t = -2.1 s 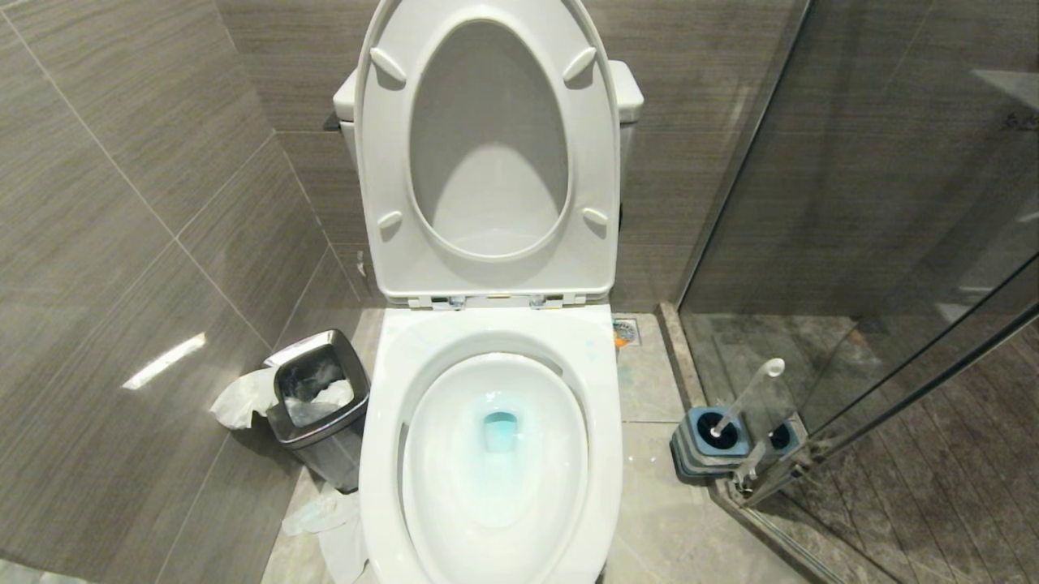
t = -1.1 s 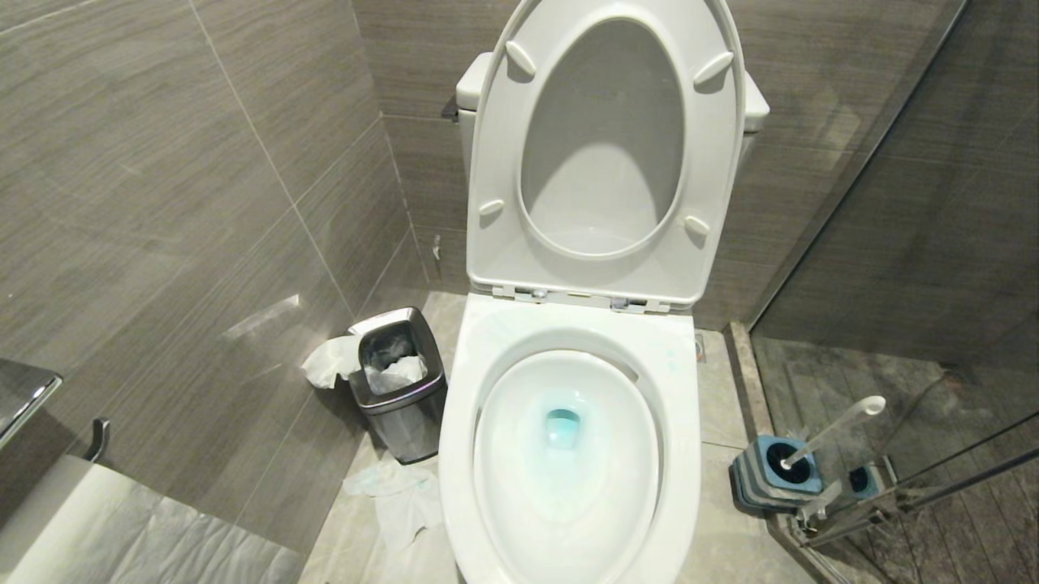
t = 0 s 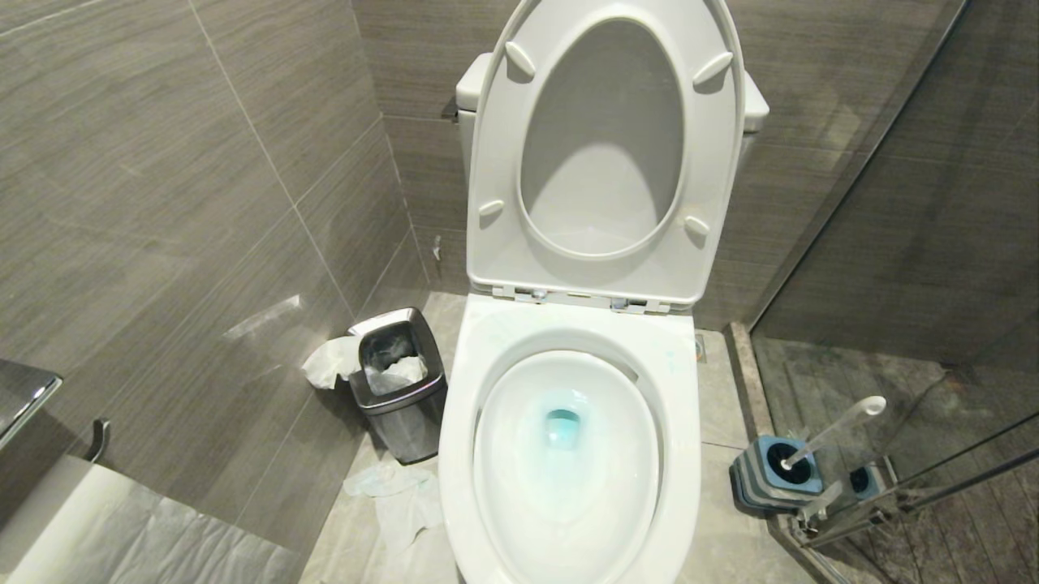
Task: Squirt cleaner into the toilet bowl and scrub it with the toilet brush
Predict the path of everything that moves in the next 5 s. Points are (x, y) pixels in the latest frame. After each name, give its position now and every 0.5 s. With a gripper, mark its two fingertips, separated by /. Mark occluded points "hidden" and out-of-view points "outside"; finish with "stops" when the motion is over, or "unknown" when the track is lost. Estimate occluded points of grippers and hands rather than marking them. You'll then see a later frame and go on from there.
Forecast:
robot's left gripper: outside outside outside outside outside/(2, 301) (88, 7)/(91, 7) outside outside outside outside outside

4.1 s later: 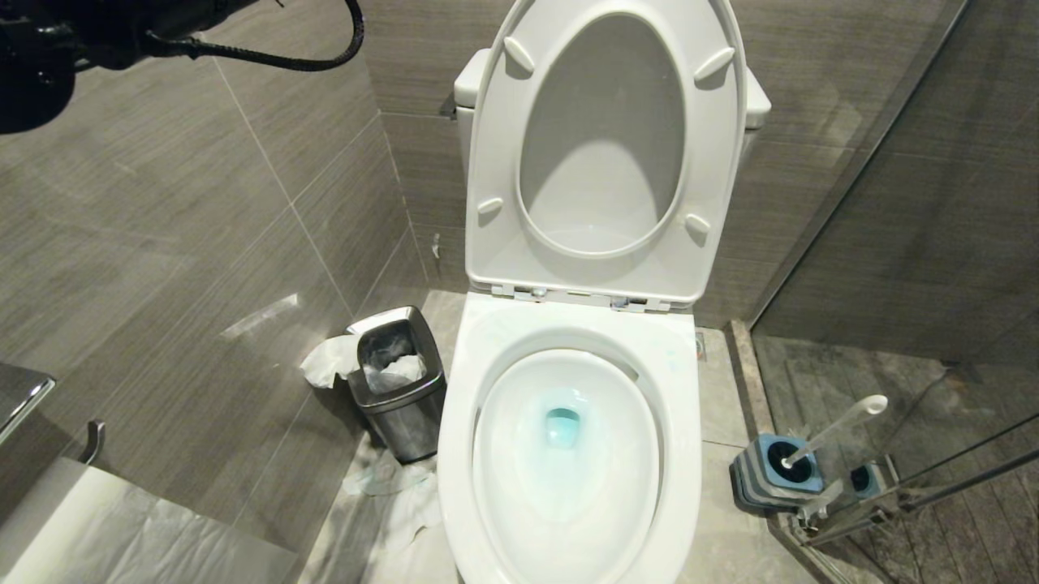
robot's left gripper: outside outside outside outside (355, 14)/(357, 14) (354, 66)/(356, 66) (378, 71)/(380, 72) (399, 56)/(401, 56) (395, 42)/(398, 43) (379, 6)/(381, 6) outside

